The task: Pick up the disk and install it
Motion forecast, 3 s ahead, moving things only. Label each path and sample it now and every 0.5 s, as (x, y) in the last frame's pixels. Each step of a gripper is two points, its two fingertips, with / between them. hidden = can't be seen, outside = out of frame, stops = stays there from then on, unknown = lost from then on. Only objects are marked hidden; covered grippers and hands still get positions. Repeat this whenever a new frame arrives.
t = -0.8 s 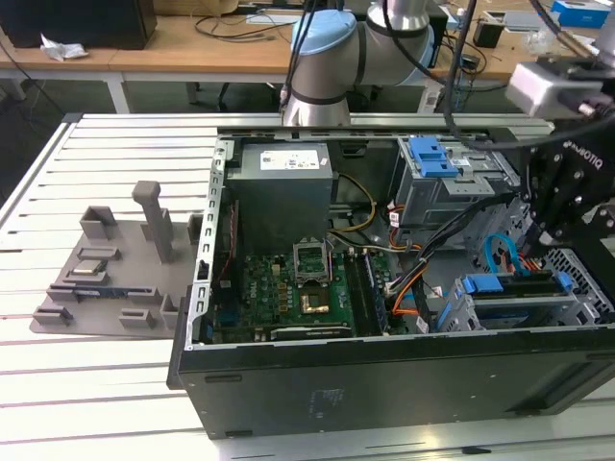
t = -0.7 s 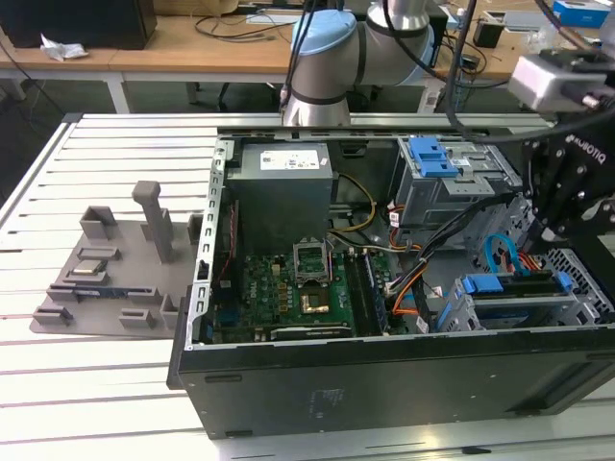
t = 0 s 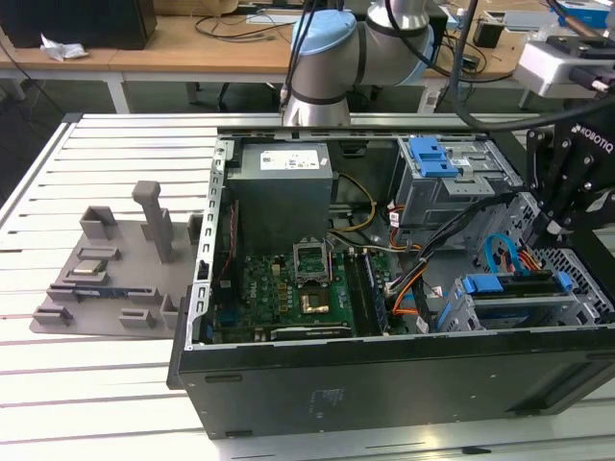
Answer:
gripper: (536, 243)/(537, 244) (538, 252)/(538, 252) (532, 263)/(532, 263) (527, 270)/(527, 270) (531, 263)/(532, 264) (549, 241)/(549, 241) (557, 230)/(557, 230)

